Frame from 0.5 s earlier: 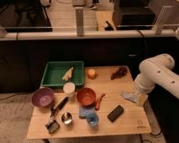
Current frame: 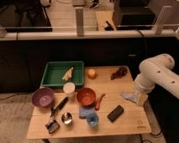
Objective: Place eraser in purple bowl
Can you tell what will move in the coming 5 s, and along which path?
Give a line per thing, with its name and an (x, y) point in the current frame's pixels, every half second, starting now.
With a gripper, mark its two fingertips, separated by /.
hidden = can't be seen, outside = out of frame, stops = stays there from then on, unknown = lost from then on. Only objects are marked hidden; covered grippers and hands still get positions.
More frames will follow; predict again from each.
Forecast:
robot's right gripper: (138, 103)/(133, 83) (138, 103)/(133, 83) (138, 103)/(133, 83) (134, 106)/(126, 86) (131, 107)/(122, 87) (127, 108)/(117, 89) (124, 111)/(114, 92) (122, 114)/(112, 96) (122, 117)/(111, 99) (122, 118)/(112, 101) (121, 119)/(111, 102)

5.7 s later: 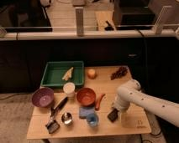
black rectangular eraser: (116, 113) (115, 110) (115, 107) (114, 104) (114, 100) (113, 97) (113, 94) (112, 91) (111, 88) (108, 85) (105, 83)
robot's right gripper: (120, 120)/(110, 103) (119, 119)/(111, 105) (117, 114)/(113, 107) (116, 107)/(115, 105) (115, 102)/(115, 101) (115, 97)/(114, 96) (115, 93)/(114, 92) (113, 89)/(113, 88) (111, 85)/(111, 84) (107, 83)/(107, 82) (102, 80)/(102, 79)

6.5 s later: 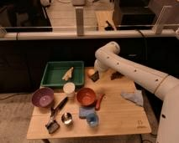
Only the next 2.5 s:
black rectangular eraser: (97, 75) (95, 74) (93, 73) (93, 72) (92, 70) (91, 69)
robot's right gripper: (97, 73)/(96, 72) (93, 72)/(92, 71) (92, 71)/(92, 70) (92, 70)/(92, 69) (93, 68)/(92, 66) (88, 67)/(87, 66)

